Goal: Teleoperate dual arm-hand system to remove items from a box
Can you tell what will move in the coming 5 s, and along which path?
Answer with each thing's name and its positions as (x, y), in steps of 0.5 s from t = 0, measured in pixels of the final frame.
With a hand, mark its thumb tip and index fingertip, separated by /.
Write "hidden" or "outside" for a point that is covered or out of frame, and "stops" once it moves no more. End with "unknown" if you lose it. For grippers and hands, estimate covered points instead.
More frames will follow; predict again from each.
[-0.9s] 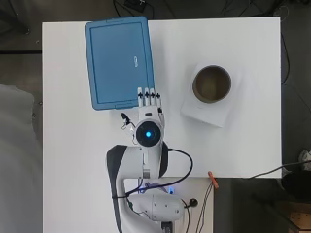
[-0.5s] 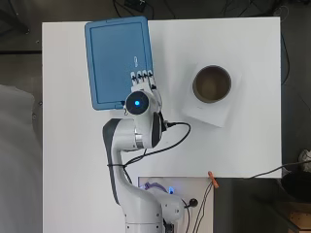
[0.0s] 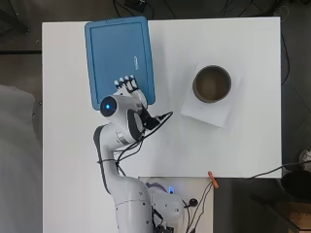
blue plastic box lid: (120, 63) (120, 62) (120, 60) (103, 78) (83, 101) (76, 132) (77, 154) stops
red and white snack packet: hidden hidden hidden hidden (129, 75) (129, 75) (129, 75) (129, 75) (128, 78) (128, 82) (128, 85)
white five-fingered robot hand: (115, 104)/(116, 82) (117, 101)/(119, 82) (120, 98)/(121, 83) (105, 104)/(102, 93) (87, 113)/(76, 104) (87, 127)/(73, 117) (104, 121)/(96, 108) (128, 82)/(136, 64) (130, 84)/(133, 68) (131, 86)/(130, 73) (132, 89)/(127, 78)

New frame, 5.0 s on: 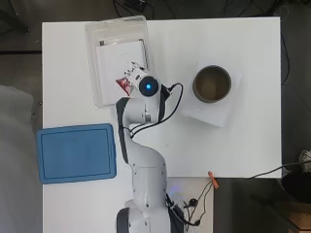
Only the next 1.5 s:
red and white snack packet: (128, 85) (180, 87) (217, 90) (212, 88)
white five-fingered robot hand: (132, 89)/(127, 78) (185, 94)/(185, 81) (222, 97)/(224, 85) (218, 97)/(222, 67)

